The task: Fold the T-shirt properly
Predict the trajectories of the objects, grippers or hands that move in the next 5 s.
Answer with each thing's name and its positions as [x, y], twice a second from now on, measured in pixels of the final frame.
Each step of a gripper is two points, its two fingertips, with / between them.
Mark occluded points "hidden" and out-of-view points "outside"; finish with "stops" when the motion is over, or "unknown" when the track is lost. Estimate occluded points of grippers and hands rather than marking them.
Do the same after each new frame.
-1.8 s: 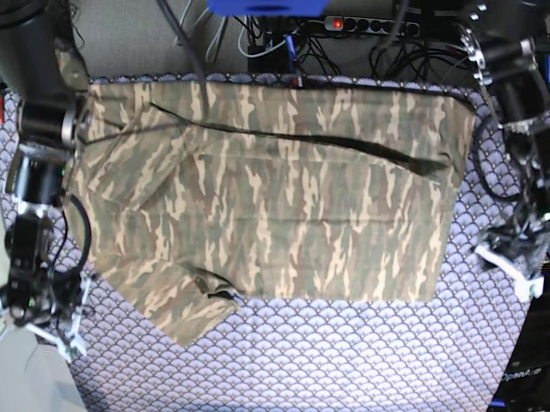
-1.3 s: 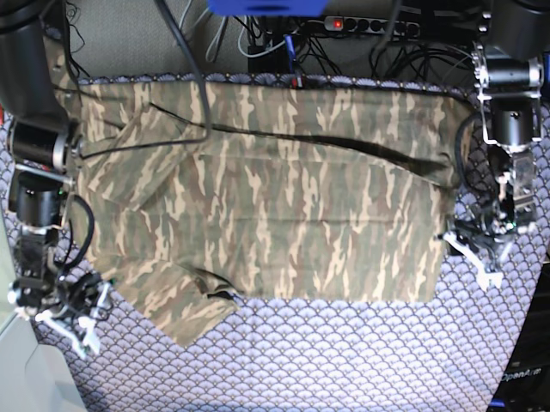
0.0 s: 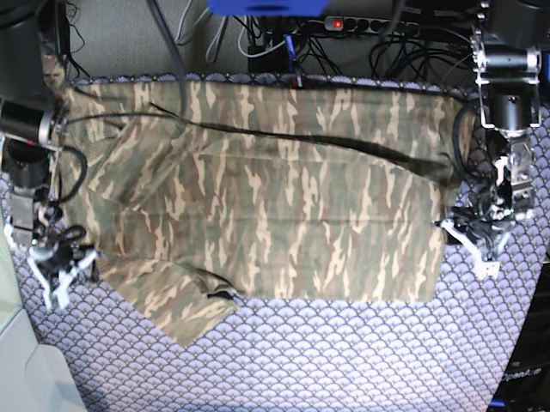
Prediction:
camouflage T-shirt: [260, 196] [260, 196] [260, 196] [260, 196] [260, 196] [260, 196] [260, 196] [260, 196] [259, 196] [257, 185] [255, 167]
robot's left gripper: [463, 240]/[443, 240] [474, 224]/[455, 226] [475, 225]/[456, 227] [476, 251]/[456, 253] [481, 291]/[455, 295] [448, 293]/[420, 295] [443, 278]/[415, 281] [431, 271]/[412, 272] [417, 269]/[416, 269] [446, 250]/[445, 250] [451, 245]/[449, 245]
robot's right gripper: [97, 282]/[79, 283] [98, 268]/[80, 269] [122, 258]/[104, 262] [114, 262]/[111, 262] [102, 269]/[99, 269] [103, 267]/[100, 267] [104, 260]/[101, 260] [104, 260]/[101, 261] [94, 273]/[91, 273] [100, 241]/[97, 242] [58, 222]/[55, 223]

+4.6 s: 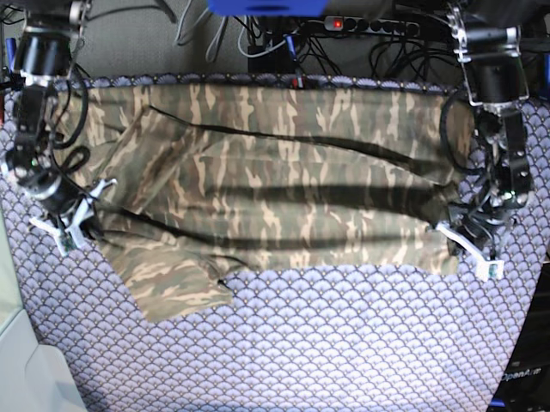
camouflage T-shirt: [257, 183] [254, 163] [250, 150] [247, 141] [244, 139] stops
robot's left gripper: [450, 251]/[449, 251] [449, 235]/[448, 235] [469, 208]/[467, 208] [463, 170]/[462, 170] [460, 161]/[459, 161] [457, 148]/[455, 148] [460, 153]/[454, 153] [468, 144]/[446, 144] [463, 140]/[441, 138] [469, 136]/[447, 134] [471, 134]/[449, 133]
robot's right gripper: [101, 234]/[98, 236] [54, 211]/[51, 211] [66, 164]/[63, 165] [71, 139]/[68, 140] [74, 118]/[71, 119] [65, 112]/[61, 113] [71, 99]/[67, 100] [56, 94]/[35, 99] [34, 124]/[13, 128] [85, 187]/[65, 197] [121, 186]/[103, 196]

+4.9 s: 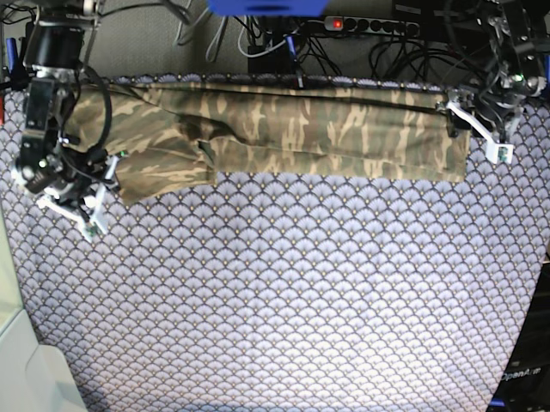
camouflage T-shirt: [243, 136] [243, 136] [243, 136] [244, 135] [246, 134] [248, 133] [251, 131] stops
robot's left gripper: [471, 134]/[449, 133] [471, 134]/[449, 133] [471, 134]/[449, 134] [469, 134]/[447, 133] [469, 134]/[447, 133] [469, 134]/[447, 134] [469, 135]/[447, 134] [470, 135]/[448, 134] [472, 143]/[449, 141] [473, 144]/[451, 141] [476, 149]/[454, 147]
robot's right gripper: [117, 186]/[98, 196] [130, 193]/[112, 202] [145, 192]/[127, 201] [131, 192]/[129, 193] [124, 189]/[121, 190] [97, 153]/[94, 154] [76, 130]/[74, 131] [87, 121]/[85, 122] [96, 112]/[82, 117] stops

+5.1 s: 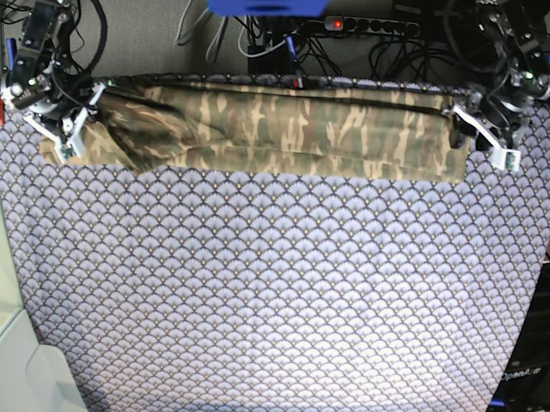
camouflage T-shirt: [253, 130] [253, 130] [253, 130] [253, 130] [251, 129] [239, 129] [224, 130] [213, 131] [201, 130] [194, 131] [190, 131]
robot's left gripper: [474, 149]/[452, 146] [480, 139]/[443, 137] [469, 145]/[432, 144] [457, 145]/[439, 146] [446, 143]/[444, 143] [415, 145]/[412, 144] [361, 163]/[357, 163] [309, 178]/[305, 178] [242, 153]/[239, 152] [218, 162]/[214, 161] [209, 158]/[205, 157]

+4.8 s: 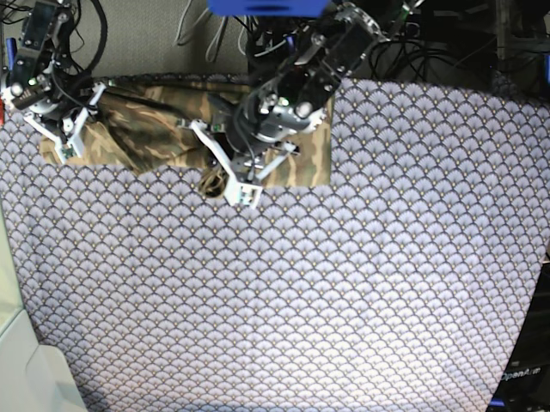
robot's left gripper: [209, 161]/[205, 160] [204, 150]/[200, 148] [209, 147]/[182, 138] [257, 158]/[233, 151] [282, 139]/[280, 139] stops
robot's right gripper: [98, 112]/[84, 117] [98, 112]/[83, 117] [98, 112]/[84, 117] [98, 112]/[84, 117] [95, 114]/[80, 120] [82, 119]/[58, 128] [59, 128]/[33, 132] [53, 136]/[30, 138] [79, 131]/[56, 132] [83, 125]/[61, 125] [92, 124]/[71, 124]

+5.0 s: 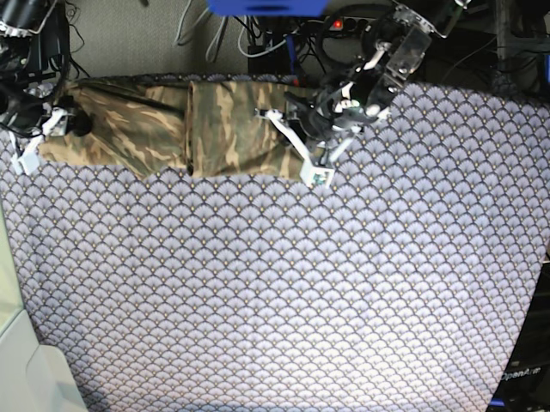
camouflage T-shirt: [186, 128] [189, 128] [198, 125] [209, 130] [220, 136] [238, 138] [254, 139] [262, 140] [266, 139] [275, 133] [273, 134]
robot's left gripper: [284, 139]/[282, 139] [284, 140]/[282, 139] [285, 140]/[283, 139] [289, 138]/[287, 138] [295, 139]/[293, 139] [294, 139]/[292, 139] [301, 144]/[299, 144] [299, 150]/[297, 149] [366, 142]/[364, 142] [344, 141]/[342, 142] [344, 140]/[342, 140]
robot's right gripper: [92, 124]/[71, 124] [95, 118]/[88, 118] [101, 111]/[97, 113] [133, 125]/[130, 128] [153, 161]/[149, 164] [211, 149]/[208, 153] [250, 153]/[247, 157] [258, 154]/[255, 157] [275, 153]/[272, 156] [315, 123]/[312, 127] [301, 135]/[299, 139]

